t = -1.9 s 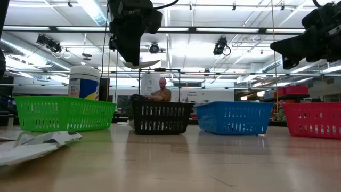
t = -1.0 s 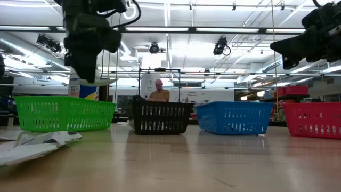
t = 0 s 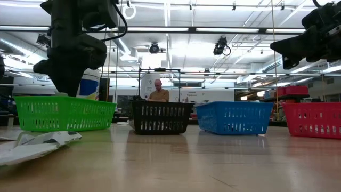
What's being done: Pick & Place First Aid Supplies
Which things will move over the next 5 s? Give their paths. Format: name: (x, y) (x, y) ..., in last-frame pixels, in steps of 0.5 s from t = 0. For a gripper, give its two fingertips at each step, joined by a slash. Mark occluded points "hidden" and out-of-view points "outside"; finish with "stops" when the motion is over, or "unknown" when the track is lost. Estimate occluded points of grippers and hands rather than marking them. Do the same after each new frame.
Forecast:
robot's left gripper: (66, 99)/(72, 97) (60, 109)/(66, 108) (58, 109)/(70, 108) (71, 101)/(83, 96) (83, 83)/(92, 81) (91, 78)/(96, 79) (106, 71)/(110, 72) (111, 71)/(121, 70) (127, 83)/(139, 82) (125, 101)/(142, 100) (127, 111)/(144, 110)

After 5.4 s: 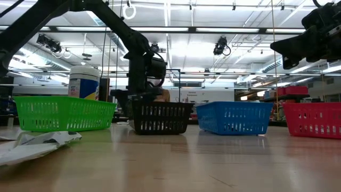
long white printed packet: hidden hidden hidden hidden hidden hidden (140, 100) (146, 95) (143, 73) (126, 68) (92, 73)
robot's left gripper: (126, 118)/(144, 118) (127, 121)/(144, 121) (128, 122)/(145, 123) (129, 124)/(144, 125) (132, 124)/(140, 124) (132, 121)/(140, 121) (136, 101)/(143, 100) (141, 91)/(148, 89) (140, 74)/(146, 71) (122, 70)/(128, 67) (92, 77)/(98, 74)

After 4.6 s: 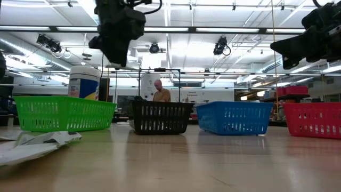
long white printed packet: (121, 68) (88, 75) (75, 84) (80, 88) (76, 98) hidden hidden hidden hidden hidden hidden
robot's left gripper: (117, 70)/(123, 67) (86, 80)/(91, 77) (68, 85)/(75, 83) (73, 91)/(81, 89) (72, 99)/(81, 98) (70, 99)/(83, 95) (100, 78)/(109, 72) (123, 68)/(128, 64) (131, 79)/(141, 74) (148, 86)/(160, 82) (149, 107)/(161, 106)

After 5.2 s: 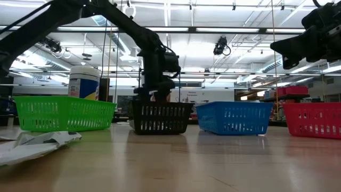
robot's left gripper: (148, 113)/(160, 113) (146, 115)/(159, 115) (148, 109)/(160, 108) (152, 101)/(164, 100) (151, 89)/(163, 86) (143, 98)/(155, 95) (146, 104)/(158, 102) (148, 113)/(160, 113) (146, 113)/(159, 114) (145, 117)/(159, 119) (147, 115)/(160, 117)

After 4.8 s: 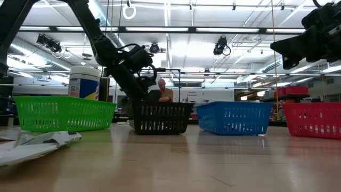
robot's left gripper: (148, 115)/(161, 117) (150, 114)/(162, 115) (151, 115)/(162, 117) (150, 119)/(162, 122) (149, 121)/(160, 122) (148, 124)/(159, 125) (148, 124)/(157, 125) (150, 124)/(156, 125) (149, 124)/(155, 124) (148, 111)/(154, 112) (157, 92)/(163, 92)

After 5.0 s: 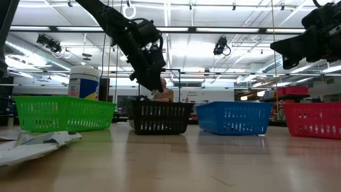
small white packet: (157, 92) (160, 78) (153, 69) (150, 78) hidden hidden hidden hidden hidden hidden hidden
robot's left gripper: (157, 92)/(163, 92) (160, 79)/(164, 77) (149, 74)/(151, 69) (145, 83)/(148, 77) (146, 100)/(149, 98) (144, 110)/(147, 108) (146, 105)/(149, 98) (142, 73)/(145, 64) (137, 80)/(145, 74) (122, 87)/(129, 84) (125, 91)/(132, 92)

